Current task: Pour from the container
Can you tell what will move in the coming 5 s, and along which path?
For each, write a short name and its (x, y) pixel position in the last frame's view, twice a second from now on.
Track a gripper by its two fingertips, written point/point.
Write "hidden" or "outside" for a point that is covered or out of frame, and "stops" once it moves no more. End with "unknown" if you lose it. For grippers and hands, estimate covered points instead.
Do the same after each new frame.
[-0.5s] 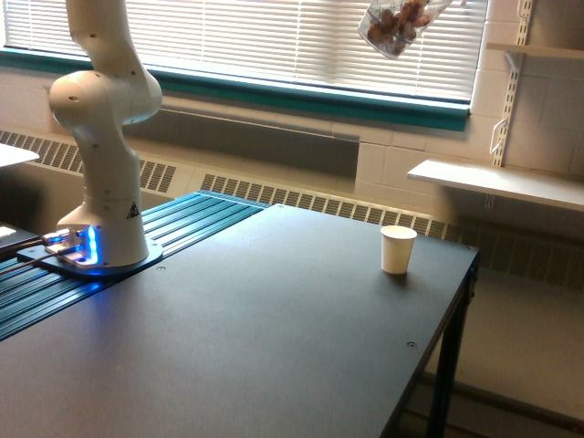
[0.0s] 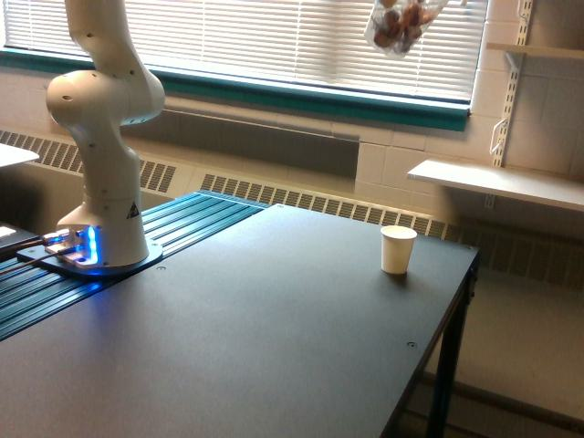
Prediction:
clear plastic cup: (408, 11) (418, 60) (429, 109) (421, 136) (401, 162) (389, 173) (384, 181) (381, 186) (378, 189) (375, 188) (373, 188)
small brown pieces: (401, 26) (409, 73) (417, 121) (408, 143) (389, 166) (377, 176) (372, 184) (369, 189) (367, 193) (369, 195) (372, 198)
white robot gripper: outside outside (422, 123)/(428, 97) (415, 153)/(422, 123) (396, 179)/(406, 149) (381, 189)/(396, 159) (374, 196)/(392, 168) (370, 199)/(390, 171) (366, 200)/(387, 174) (362, 199)/(384, 174) (360, 198)/(382, 174)

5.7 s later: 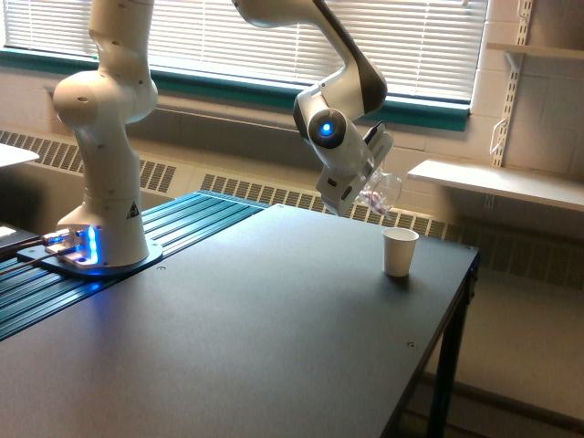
clear plastic cup: (375, 189) (377, 188) (378, 188) (379, 188) (380, 188) (380, 188) (381, 189) (382, 192) stops
small brown pieces: (377, 203) (384, 218) hidden hidden hidden hidden hidden hidden hidden hidden hidden
white robot gripper: (362, 199)/(384, 174) (364, 198)/(386, 174) (365, 198)/(387, 173) (365, 198)/(388, 173) (366, 198)/(389, 173) (366, 198)/(390, 174) (367, 199)/(391, 175) (367, 201)/(392, 178) stops

